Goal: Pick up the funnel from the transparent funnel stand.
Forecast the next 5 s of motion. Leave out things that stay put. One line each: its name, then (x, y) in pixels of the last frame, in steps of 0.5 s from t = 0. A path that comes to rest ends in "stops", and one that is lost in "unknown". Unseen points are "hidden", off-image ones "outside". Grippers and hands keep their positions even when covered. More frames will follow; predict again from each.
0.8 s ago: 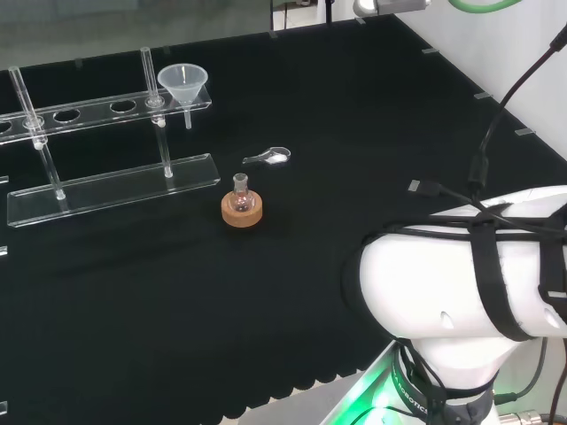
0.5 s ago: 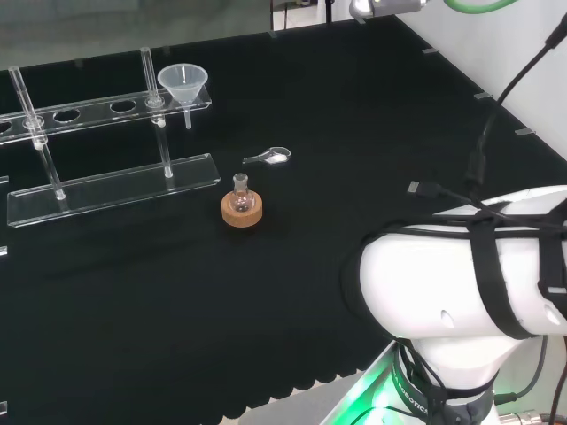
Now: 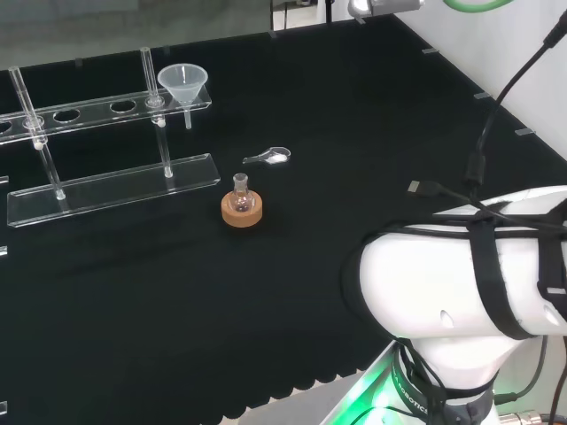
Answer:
robot's hand: outside outside outside outside (199, 14) (174, 33) (161, 50) (158, 62) (158, 72) (162, 79) (165, 83)

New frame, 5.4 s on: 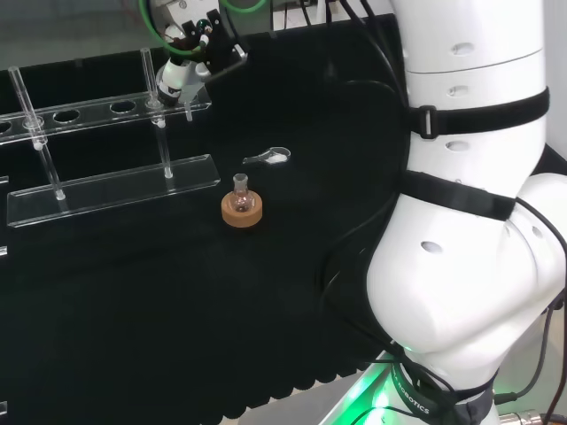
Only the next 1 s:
translucent plastic funnel: (182, 83) (182, 57) (184, 36)
robot's hand: (171, 79) (174, 56) (177, 37)

